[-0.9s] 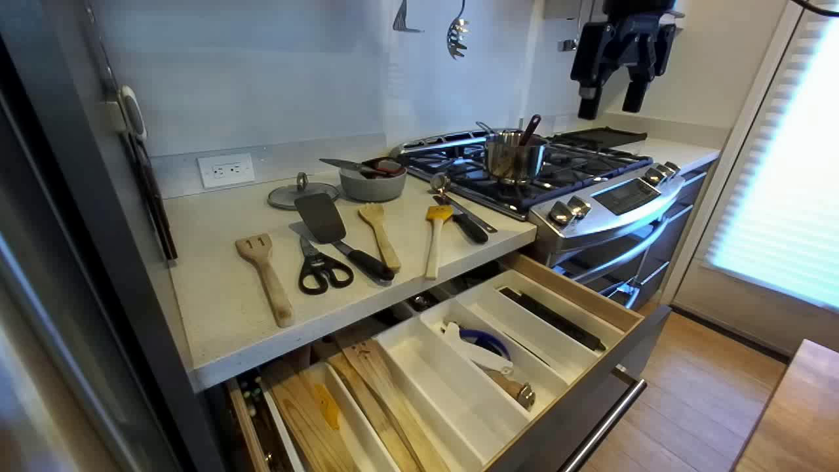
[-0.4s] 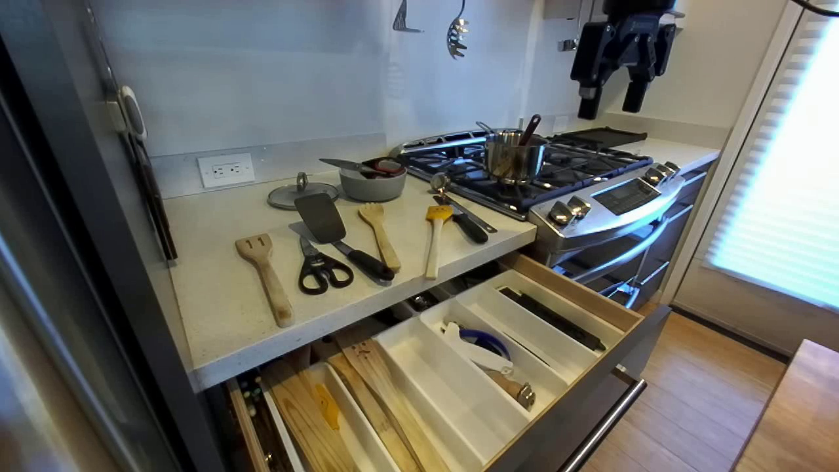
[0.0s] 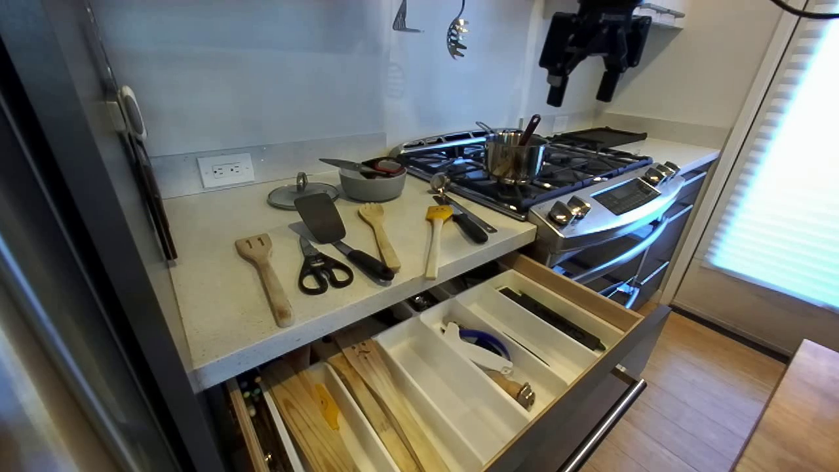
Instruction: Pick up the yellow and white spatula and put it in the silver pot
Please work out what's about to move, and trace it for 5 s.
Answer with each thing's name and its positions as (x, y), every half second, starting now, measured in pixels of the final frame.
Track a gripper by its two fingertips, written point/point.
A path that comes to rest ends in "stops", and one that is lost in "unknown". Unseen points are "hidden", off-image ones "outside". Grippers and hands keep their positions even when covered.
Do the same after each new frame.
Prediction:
yellow and white spatula: (435, 239) (435, 239) (435, 239) (435, 239) (435, 239) (432, 238) (425, 217) (422, 168) (430, 133) (437, 106) (470, 83)
gripper: (601, 100)/(556, 106) (512, 124)/(464, 129) (487, 149)/(440, 153) (461, 197)/(414, 196) (456, 223)/(426, 223) (448, 237)/(421, 239) (433, 231)/(425, 231) (426, 167)/(418, 164) (431, 145)/(423, 141) (443, 112)/(438, 106) (485, 88)/(483, 81)

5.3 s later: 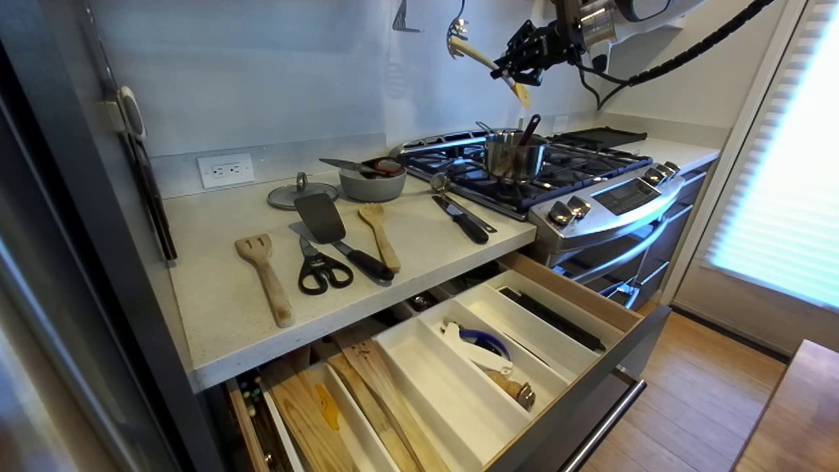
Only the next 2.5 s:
yellow and white spatula: (493, 68) (495, 64) (497, 60) (492, 82) (488, 104) (484, 125)
gripper: (491, 77)/(491, 70) (491, 56)/(491, 50) (489, 56)/(491, 52) (493, 69)/(496, 66) (485, 77)/(493, 66) (487, 75)/(484, 52)

